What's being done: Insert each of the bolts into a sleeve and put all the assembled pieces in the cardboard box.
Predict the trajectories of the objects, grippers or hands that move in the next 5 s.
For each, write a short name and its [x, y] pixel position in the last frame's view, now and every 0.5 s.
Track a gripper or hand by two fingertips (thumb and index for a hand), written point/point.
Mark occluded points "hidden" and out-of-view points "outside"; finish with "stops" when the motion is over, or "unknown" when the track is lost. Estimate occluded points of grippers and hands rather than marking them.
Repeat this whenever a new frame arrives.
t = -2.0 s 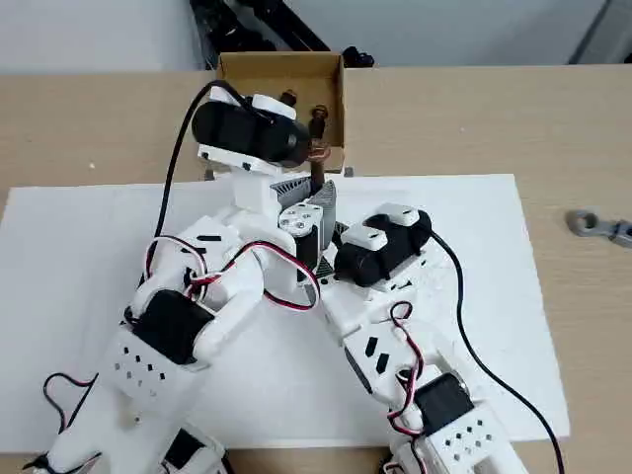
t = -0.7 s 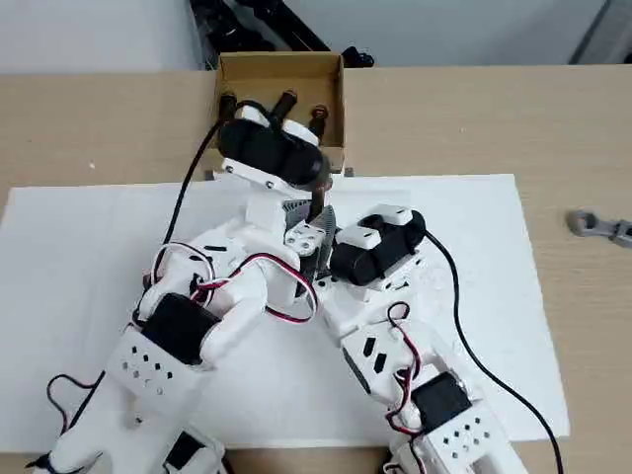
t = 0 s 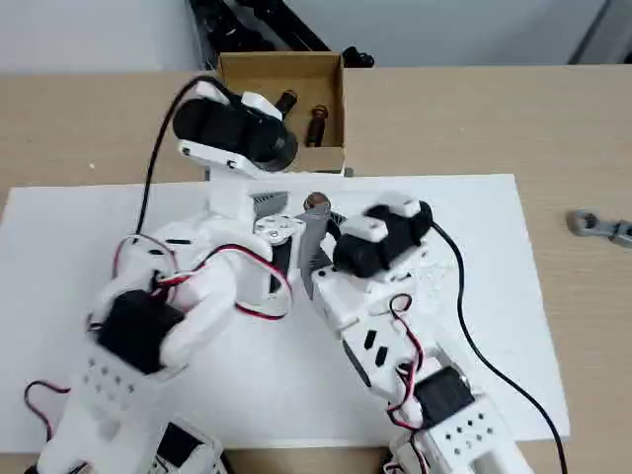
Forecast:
copper bolt: [317, 220] hidden hidden hidden hidden [327, 129] stops
black sleeve: [320, 221] hidden hidden hidden hidden [327, 126] stops
copper bolt: hidden hidden [179, 280] [179, 280] [179, 280] [179, 280] [179, 280] [178, 272] [177, 262] [173, 245] [153, 228]
left gripper: [286, 195]/[325, 207] [186, 187]/[229, 191] [133, 188]/[177, 185] [144, 201]/[193, 194] [149, 229]/[192, 208] [160, 270]/[203, 234] [157, 300]/[194, 261] [158, 291]/[188, 263] [163, 272]/[184, 258] [163, 248]/[180, 244] [144, 228]/[161, 224]
right gripper: [305, 225]/[330, 213] [287, 157]/[310, 148] [281, 106]/[303, 100] [296, 117]/[318, 112] [304, 121]/[326, 116] [327, 121]/[355, 117] [342, 127]/[371, 122] [354, 164]/[382, 159] [366, 208]/[392, 204] [377, 263]/[401, 258] [385, 308]/[405, 301]

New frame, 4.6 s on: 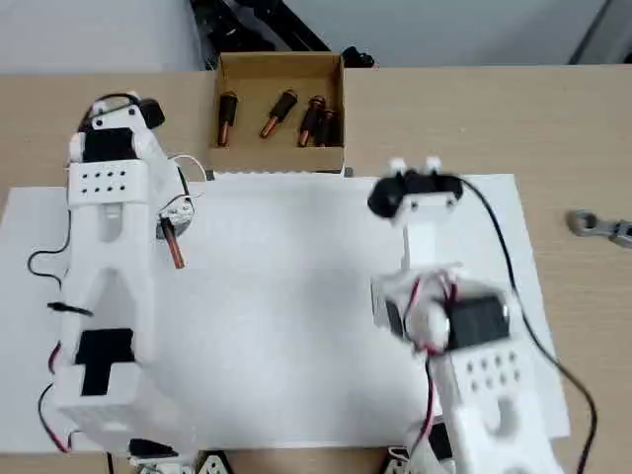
copper bolt: [170, 237] [148, 225] [125, 206] [118, 202] [111, 212] [103, 225] [98, 232] [98, 233] [101, 235] [102, 240] [103, 247]
left gripper: [161, 238]/[178, 234] [140, 226]/[156, 222] [116, 206]/[135, 203] [108, 201]/[129, 202] [101, 211]/[122, 212] [94, 224]/[115, 223] [90, 231]/[110, 230] [89, 232]/[110, 231] [92, 234]/[113, 233] [93, 239]/[114, 237] [94, 246]/[115, 242]
right gripper: [378, 282]/[402, 276] [386, 315]/[405, 307] [386, 326]/[401, 319] stops
human hand: outside outside outside outside outside outside [272, 457]/[290, 448] [255, 422]/[275, 399] [245, 395]/[267, 330] [269, 413]/[305, 364] outside

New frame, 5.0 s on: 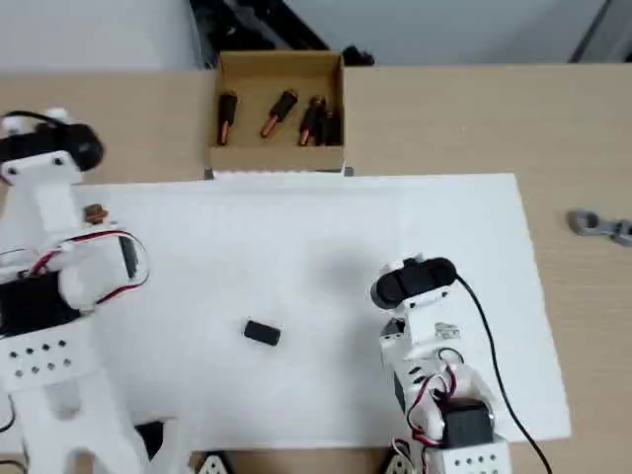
copper bolt: [103, 247] [129, 282] [119, 273] [111, 263] [102, 253] [89, 250] [50, 265] [21, 276] [10, 281] stops
left gripper: [94, 246]/[115, 242] [120, 283]/[138, 278] [111, 273]/[129, 269] [102, 262]/[121, 259] [93, 252]/[113, 249] [80, 249]/[101, 245] [41, 263]/[61, 256] [12, 275]/[31, 265] [2, 280]/[21, 271] stops
right gripper: [385, 328]/[400, 321] [385, 328]/[400, 321] [383, 328]/[397, 321] [375, 309]/[391, 301] [365, 286]/[384, 277] [326, 286]/[349, 270] [278, 317]/[303, 290] [247, 338]/[274, 305] [245, 344]/[270, 312] [248, 338]/[268, 313] [251, 333]/[266, 313]

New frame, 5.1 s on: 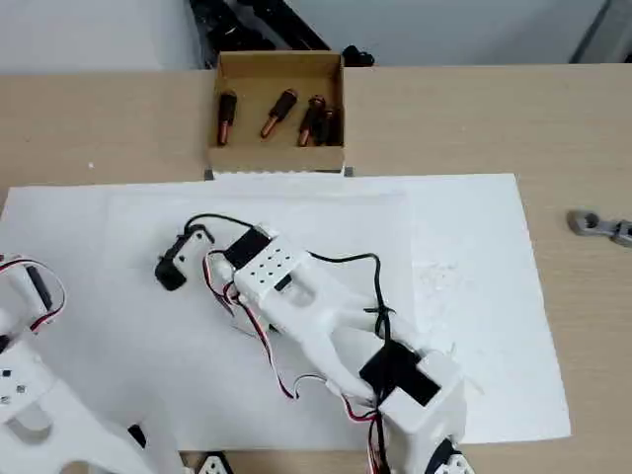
copper bolt: [10, 281] [10, 281] [49, 243] [110, 194] [174, 175] [216, 153] [224, 148] [246, 160] [257, 168] [262, 185] [278, 183]
black sleeve: [265, 324] hidden hidden hidden [267, 234] [272, 215] [273, 215] [273, 215] hidden hidden hidden
left gripper: [2, 280]/[21, 271] [2, 280]/[21, 271] [41, 242]/[62, 235] [101, 192]/[124, 189] [165, 170]/[189, 171] [207, 150]/[231, 150] [215, 146]/[238, 143] [237, 159]/[260, 157] [248, 167]/[271, 167] [253, 182]/[276, 182] [204, 186]/[234, 180]
right gripper: [252, 332]/[266, 313] [230, 286]/[246, 269] [241, 271]/[259, 254] [259, 266]/[279, 250] [248, 233]/[272, 215] [252, 213]/[276, 195] [252, 212]/[277, 195] [253, 212]/[277, 195] [252, 214]/[277, 196] [254, 214]/[279, 196] [267, 196]/[292, 180]

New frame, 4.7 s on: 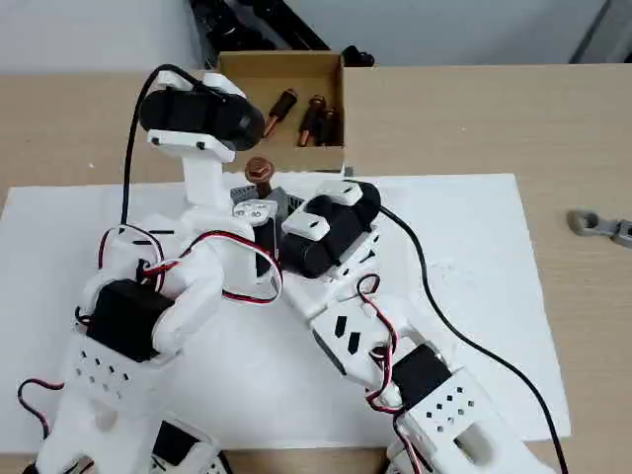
copper bolt: [265, 194] [286, 176] [308, 158] hidden hidden hidden [294, 120] stops
black sleeve: hidden hidden [312, 155] hidden hidden hidden [294, 113] stops
copper bolt with black sleeve: [279, 114] [279, 114] [279, 114] [279, 114] [279, 114] [279, 113] [275, 113] [269, 113] stops
left gripper: [256, 189]/[278, 190] [169, 184]/[204, 173] [82, 180]/[130, 156] [10, 212]/[58, 188] [13, 222]/[56, 201] [31, 226]/[68, 214] [43, 227]/[72, 220] [45, 228]/[68, 222] [55, 225]/[74, 220] [68, 220]/[86, 215] [94, 249]/[111, 244]
right gripper: [256, 213]/[280, 196] [274, 185]/[299, 170] [293, 156]/[318, 144] [283, 93]/[308, 83] [284, 79]/[306, 71] [286, 105]/[308, 98] [294, 104]/[319, 96] [310, 80]/[339, 73] [345, 112]/[377, 108] [392, 181]/[426, 182] [401, 271]/[421, 270]

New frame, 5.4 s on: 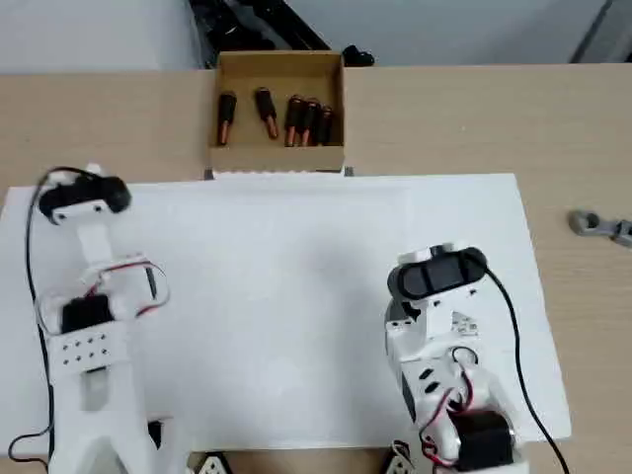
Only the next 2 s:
left gripper: [133, 286]/[149, 281] [146, 287]/[162, 283] stops
right gripper: [390, 306]/[407, 301] [383, 332]/[398, 325] stops

